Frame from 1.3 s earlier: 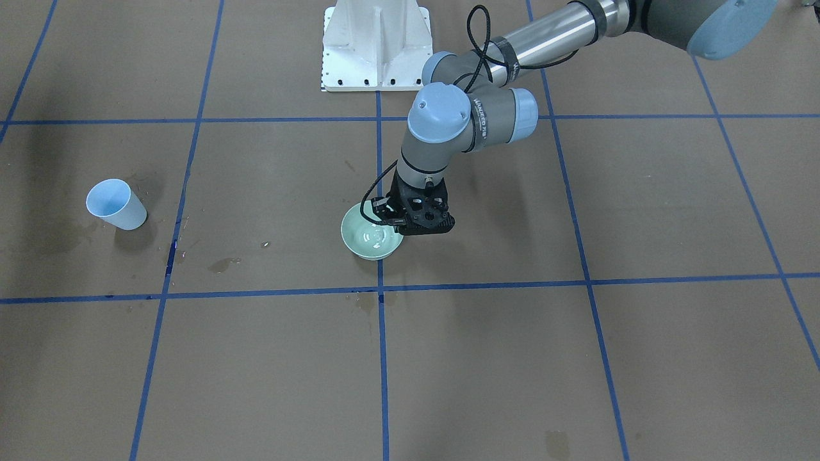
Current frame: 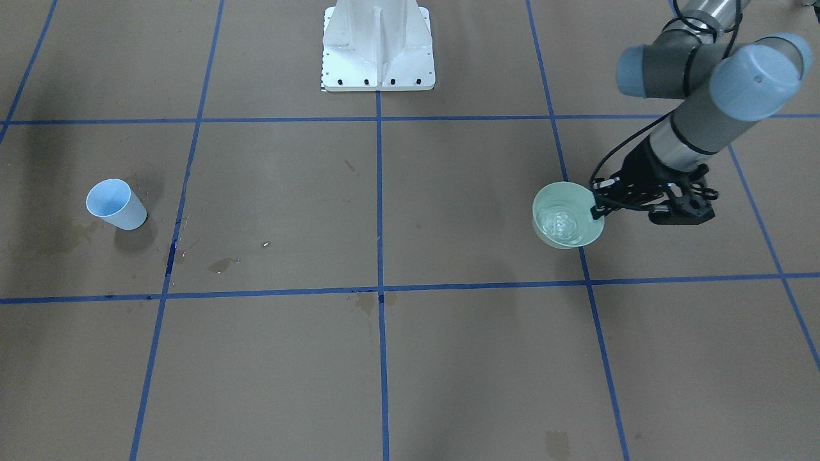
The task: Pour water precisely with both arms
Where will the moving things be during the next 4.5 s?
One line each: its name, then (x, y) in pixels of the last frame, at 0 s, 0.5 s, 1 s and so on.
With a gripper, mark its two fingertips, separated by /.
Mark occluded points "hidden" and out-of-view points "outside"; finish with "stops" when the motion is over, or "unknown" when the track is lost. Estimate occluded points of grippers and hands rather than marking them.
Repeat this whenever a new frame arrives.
pale green bowl: (568, 215) (625, 203) (682, 191) (699, 188) stops
robot's left gripper: (592, 215)/(591, 215) (676, 195)/(675, 195) (719, 187)/(718, 187) (725, 191)/(725, 191) (729, 193)/(721, 192) (764, 208)/(726, 200) outside/(779, 229) outside outside outside

